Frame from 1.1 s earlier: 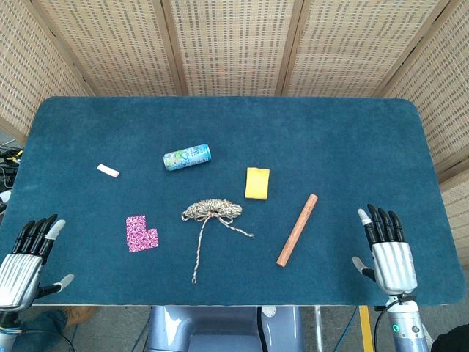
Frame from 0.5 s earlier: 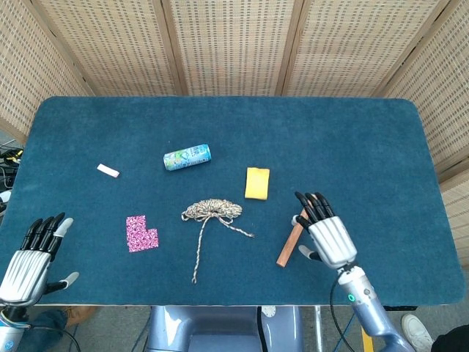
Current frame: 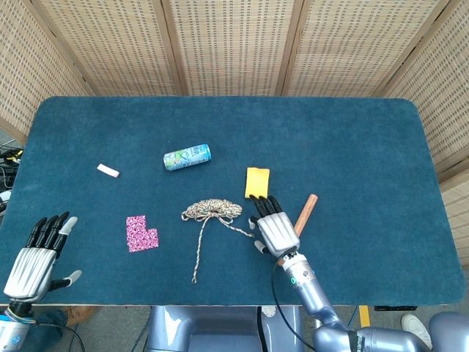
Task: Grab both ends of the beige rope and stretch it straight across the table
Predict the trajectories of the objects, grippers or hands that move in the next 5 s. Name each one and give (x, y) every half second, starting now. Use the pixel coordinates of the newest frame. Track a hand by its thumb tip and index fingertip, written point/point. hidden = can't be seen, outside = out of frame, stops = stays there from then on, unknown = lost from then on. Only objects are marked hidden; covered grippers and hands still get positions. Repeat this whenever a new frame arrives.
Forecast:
left robot hand: (80, 272)/(75, 218) (80, 272)/(77, 218) (81, 272)/(77, 218) (82, 272)/(78, 218) (82, 271)/(78, 218) (82, 272)/(79, 218) (84, 273)/(83, 219) (97, 271)/(102, 219) (152, 267)/(162, 240) (192, 267)/(200, 260) (203, 272)/(207, 269)
right robot hand: (256, 243)/(251, 225) (247, 240)/(243, 228) (246, 239)/(243, 228) (246, 238)/(243, 229) (246, 237)/(243, 231) (245, 235)/(243, 230) (242, 232)/(240, 228) (240, 230)/(238, 225) (240, 228)/(238, 224) stops

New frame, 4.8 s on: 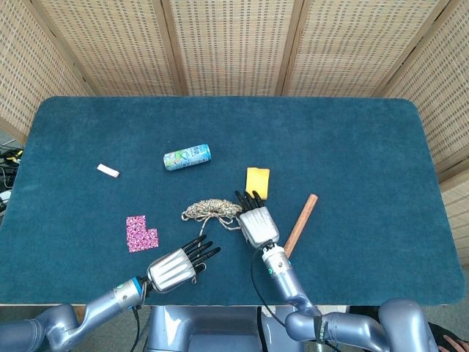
left robot hand: (201, 270)/(205, 266) (206, 274)/(210, 272) (206, 274)/(210, 272) (206, 275)/(210, 274) (206, 276)/(210, 275) (204, 274)/(207, 272) (186, 258)/(190, 256) (144, 233)/(148, 229) (116, 223)/(119, 218) (104, 218)/(107, 214) (98, 226)/(99, 194)
right robot hand: (240, 227)/(239, 222) (241, 226)/(240, 222) (243, 226)/(240, 221) (244, 226)/(241, 221) (244, 226)/(242, 221) (245, 225)/(243, 221) (249, 221)/(247, 217) (264, 214)/(261, 209) (289, 211)/(286, 206) (300, 211)/(297, 206) (312, 218)/(309, 189)

